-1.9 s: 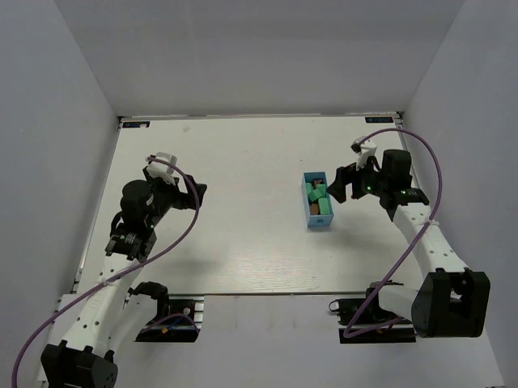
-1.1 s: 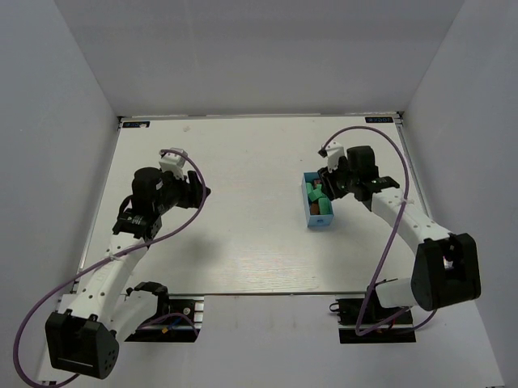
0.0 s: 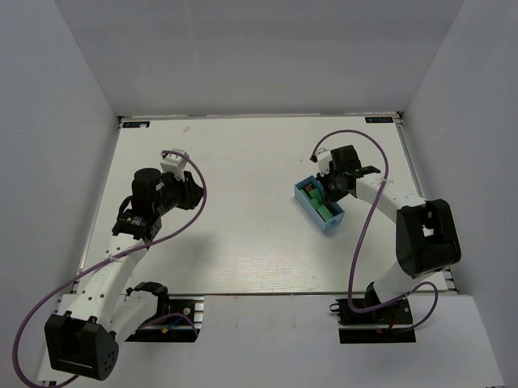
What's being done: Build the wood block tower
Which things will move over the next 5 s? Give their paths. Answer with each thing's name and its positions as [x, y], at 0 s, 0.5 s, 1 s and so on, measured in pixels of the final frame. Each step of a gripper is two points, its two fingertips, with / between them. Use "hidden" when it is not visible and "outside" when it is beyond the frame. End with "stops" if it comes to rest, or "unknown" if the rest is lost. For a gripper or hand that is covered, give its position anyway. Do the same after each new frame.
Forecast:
blue plastic bin: [319, 205] [314, 196] [312, 188] [311, 189] stops
brown cube block: [308, 189] hidden hidden hidden hidden [280, 196] stops
green rectangular block: [315, 203] hidden hidden [287, 206] hidden [284, 209] stops
green rectangular block: [325, 213] hidden hidden hidden hidden hidden [315, 208] stops
robot's right gripper: [327, 197]/[327, 197] [321, 180]/[321, 180] [315, 177]/[315, 177] [311, 194]/[307, 183] [306, 194]/[314, 176] [298, 197]/[314, 176] [302, 194]/[317, 176] [302, 201]/[317, 183] [305, 198]/[319, 180] [307, 197]/[322, 178] [311, 199]/[326, 182]

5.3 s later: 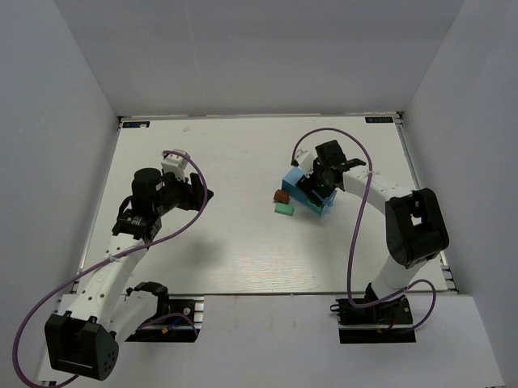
blue plastic bin: [308, 192] [305, 192] [307, 191] [306, 190] [303, 190] [304, 189] [310, 187] [314, 184] [312, 178] [328, 165] [341, 160]
brown cube block: [281, 196] [280, 198] [279, 199] [279, 199] [279, 199] [279, 199] [279, 199] [276, 201] [270, 204] stops
green rectangular block: [284, 209] [284, 210] [283, 211] [283, 211] [283, 211] [283, 211] [283, 211] [277, 214] [270, 218] stops
green rectangular block: [316, 207] [313, 206] [316, 205] [314, 205] [311, 205] [310, 203] [315, 201] [307, 210] [285, 223] stops
robot's right gripper: [312, 201]/[323, 185] [309, 202]/[321, 187] [313, 198]/[325, 182] [308, 199]/[320, 183] [301, 199]/[314, 181] [299, 193]/[310, 178] [304, 192]/[317, 177] [309, 192]/[320, 175] [306, 186]/[315, 169] [327, 160]/[344, 147] [335, 161]/[350, 161]

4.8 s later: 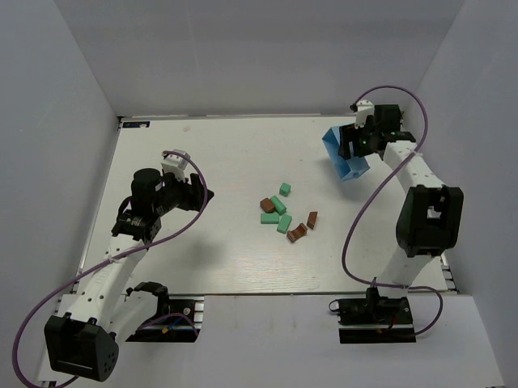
blue plastic bin: [346, 153] [335, 170] [341, 168] [347, 170] stops
robot's left gripper: [197, 188]/[213, 193] [197, 188]/[213, 193] [197, 188]/[213, 193] [197, 188]/[213, 193] [210, 189]/[211, 189] [243, 200]/[255, 204] [258, 200]/[272, 202] stops
robot's right gripper: [339, 153]/[357, 148] [335, 166]/[347, 171] [340, 164]/[352, 171] [347, 166]/[361, 172] [371, 150]/[395, 143] [330, 175]/[335, 170] [330, 179]/[337, 173] stops

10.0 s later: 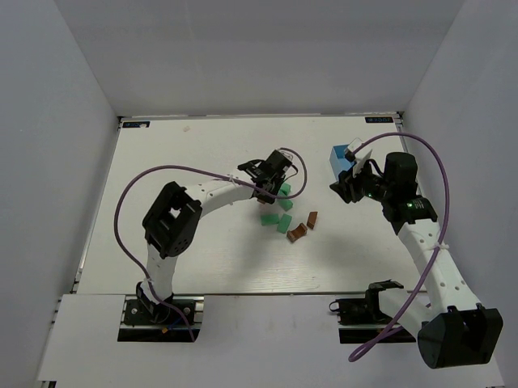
brown cube block: [263, 198] hidden hidden hidden [256, 189] stops
robot's left gripper: [260, 193]/[267, 197] [257, 184]/[262, 190] [262, 186]/[263, 193] [257, 186]/[257, 193] [256, 185]/[255, 192] [255, 187]/[255, 194] [254, 183]/[255, 199] [250, 182]/[252, 201] [250, 181]/[251, 199] [248, 179]/[250, 197] [246, 181]/[248, 200]

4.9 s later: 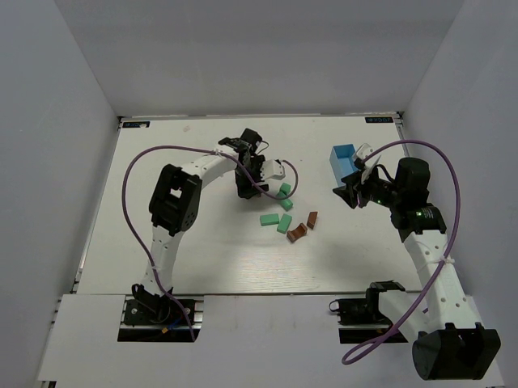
robot's left gripper: [248, 179]/[249, 197] [245, 170]/[247, 192] [229, 170]/[233, 174] [194, 186]/[217, 200] stops
robot's right gripper: [333, 188]/[341, 179] [333, 189]/[342, 179] [321, 216]/[322, 204] [299, 230]/[297, 212] [301, 227]/[298, 207] [305, 224]/[303, 210] [284, 195]/[286, 187] [278, 201]/[282, 193] [282, 201]/[287, 193] [282, 204]/[289, 195] [284, 207]/[290, 199]

